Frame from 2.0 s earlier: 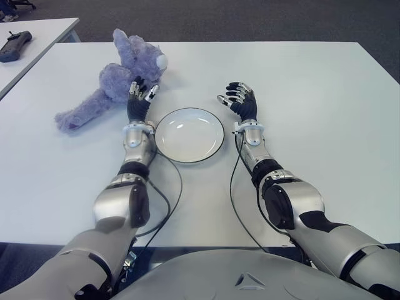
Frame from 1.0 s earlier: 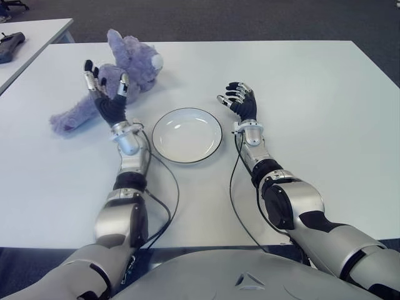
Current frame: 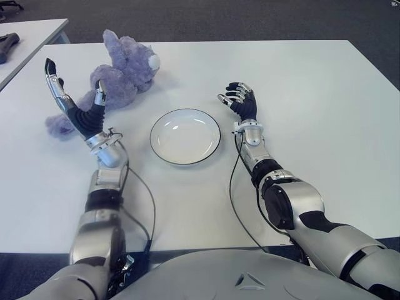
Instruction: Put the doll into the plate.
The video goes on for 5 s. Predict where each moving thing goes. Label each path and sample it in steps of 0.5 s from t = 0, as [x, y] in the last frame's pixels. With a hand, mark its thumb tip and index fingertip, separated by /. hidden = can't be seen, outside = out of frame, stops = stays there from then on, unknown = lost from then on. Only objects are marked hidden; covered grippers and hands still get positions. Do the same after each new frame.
left robot hand: [100, 81]/[49, 59] [93, 89]/[46, 65] [75, 79]/[29, 52] [63, 63]/[21, 33] [80, 63]/[43, 30] [94, 73]/[70, 41] [112, 86]/[97, 58] [115, 85]/[101, 58] [118, 84]/[104, 58] [123, 86]/[111, 60] [132, 88]/[120, 62]

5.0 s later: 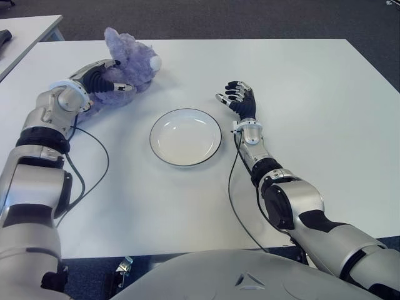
purple plush bunny: [116, 81] [121, 81] [121, 81] [120, 87] [119, 92] [119, 93] [119, 94] [121, 95] [124, 99] [132, 105] [139, 106]
left robot hand: [132, 88]/[120, 62] [139, 88]/[127, 62] [138, 86]/[127, 62] [131, 86]/[124, 68] [124, 86]/[122, 74] [124, 86]/[122, 76] [125, 87]/[123, 76] [127, 88]/[126, 78] [130, 89]/[131, 79] [138, 91]/[140, 83] [142, 89]/[146, 84]

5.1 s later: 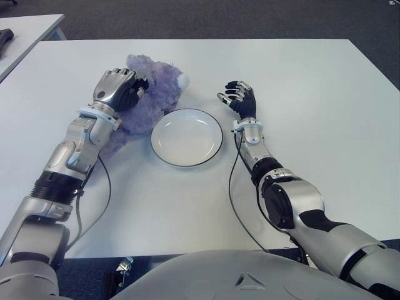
purple plush bunny: [140, 107] [139, 107] [138, 108] [138, 108] [137, 108] [136, 108] [135, 108] [136, 108] [136, 108] [135, 104] [133, 96]
left robot hand: [143, 89]/[147, 84] [143, 87]/[148, 82] [144, 85]/[149, 79] [145, 85]/[150, 79] [145, 91]/[149, 80] [151, 98]/[148, 75] [154, 110]/[144, 80] [154, 115]/[143, 88] [155, 119]/[144, 91] [154, 118]/[143, 92] [150, 107]/[139, 83]

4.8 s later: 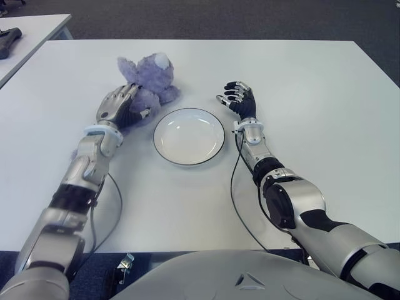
purple plush bunny: [134, 99] [132, 91] [131, 89] [130, 89] [128, 89] [126, 88] [124, 87] [115, 79] [108, 66] [109, 52] [112, 41]
left robot hand: [150, 111]/[141, 86] [151, 101]/[137, 79] [151, 99]/[134, 77] [149, 101]/[133, 77] [140, 96]/[130, 79] [137, 93]/[127, 77] [134, 92]/[124, 76] [123, 82]/[112, 66] [116, 62]/[105, 43] [120, 46]/[109, 22] [126, 34]/[117, 9]
right robot hand: [217, 97]/[224, 93] [215, 97]/[223, 93] [216, 96]/[223, 93] [216, 96]/[223, 93] [216, 96]/[224, 93] [216, 96]/[224, 93] [217, 96]/[224, 93] [217, 95]/[224, 92] [219, 93]/[225, 91] [224, 91]/[227, 94] [226, 91]/[229, 97]

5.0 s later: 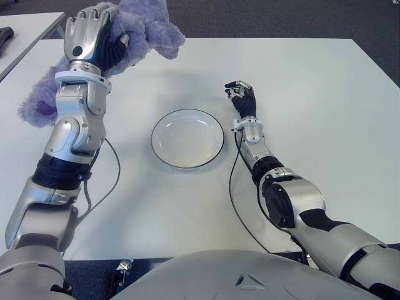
purple plush bunny: [112, 41] [119, 38] [130, 37] [146, 40] [162, 52] [175, 74] [182, 88] [185, 98] [186, 108] [187, 117] [186, 124]
left robot hand: [126, 34]/[117, 9] [133, 31]/[126, 5] [146, 29]/[140, 2] [161, 34]/[158, 5] [176, 48]/[174, 19] [187, 70]/[185, 45] [192, 86]/[188, 63] [193, 95]/[189, 73] [190, 105]/[185, 86] [188, 115]/[181, 98] [187, 123]/[180, 107]

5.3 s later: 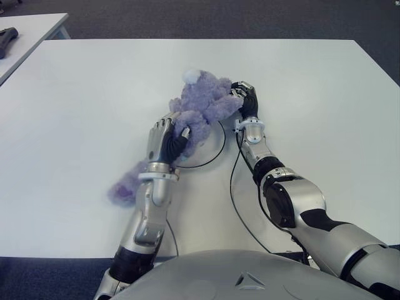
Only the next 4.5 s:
purple plush bunny: [186, 129] [186, 132] [188, 135] stops
left robot hand: [188, 129]/[180, 114] [189, 132]/[181, 117] [191, 135]/[183, 119] [193, 139]/[185, 122] [194, 140]/[186, 123] [202, 144]/[186, 122] [209, 148]/[185, 116] [209, 149]/[185, 112] [209, 150]/[185, 112] [206, 151]/[183, 114]

